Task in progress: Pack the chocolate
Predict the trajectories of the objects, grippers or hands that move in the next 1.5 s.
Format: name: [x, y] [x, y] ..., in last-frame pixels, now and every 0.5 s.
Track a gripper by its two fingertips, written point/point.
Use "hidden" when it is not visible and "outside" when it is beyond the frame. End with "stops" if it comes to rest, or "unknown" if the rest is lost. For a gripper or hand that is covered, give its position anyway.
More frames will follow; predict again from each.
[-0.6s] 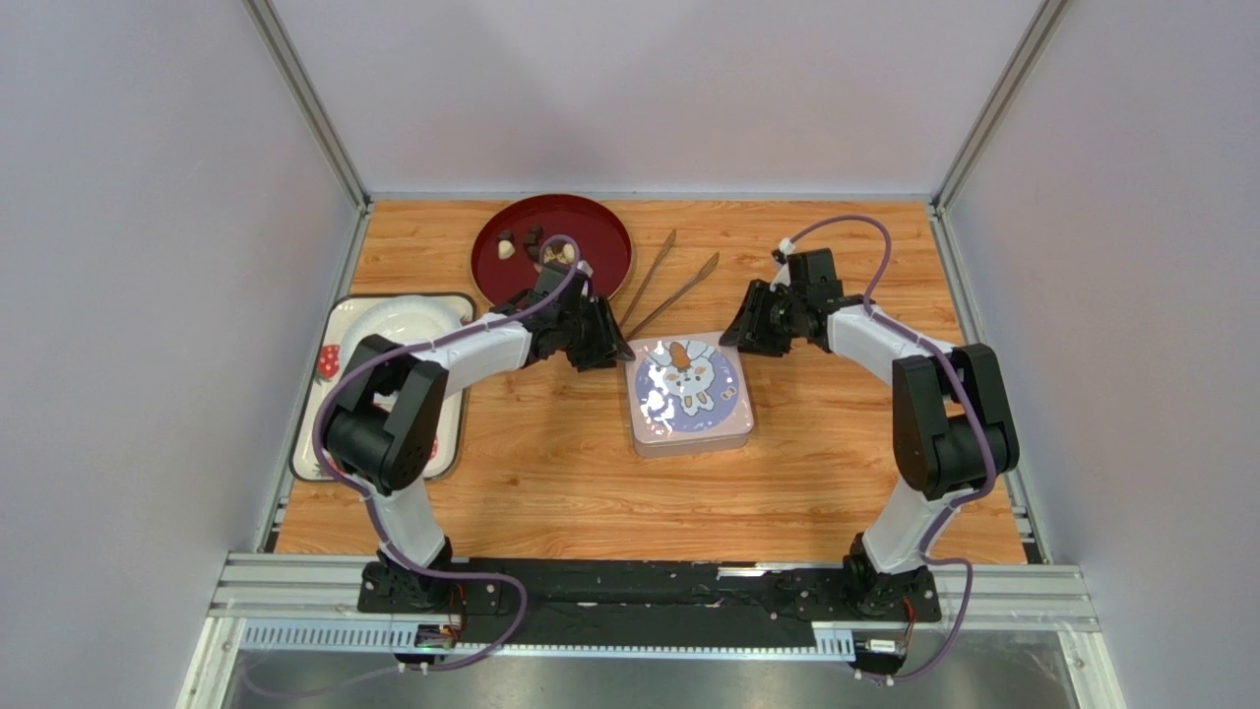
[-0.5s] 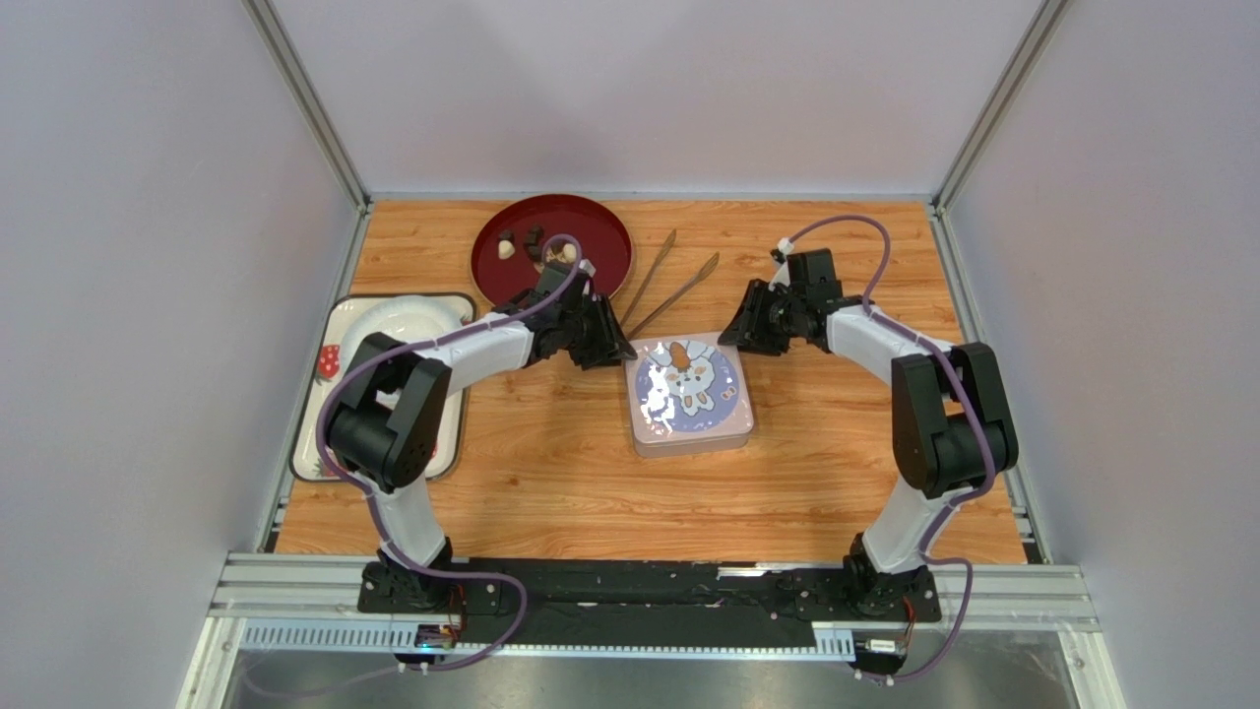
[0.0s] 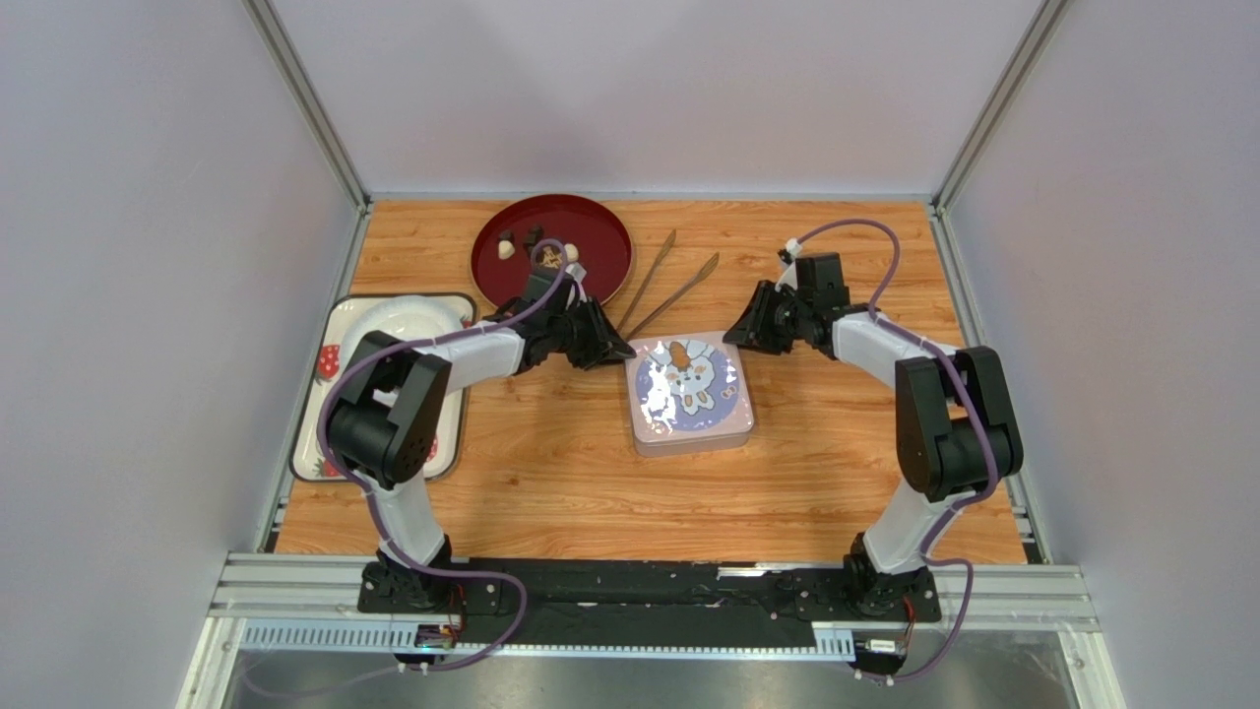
robot's left gripper: [625, 360]/[632, 356] [563, 337]/[590, 326] [385, 322]/[447, 311] [296, 390]/[364, 379]
robot's right gripper: [726, 337]/[735, 340] [766, 310]/[805, 322] [875, 306]/[937, 331] [938, 350]/[1010, 379]

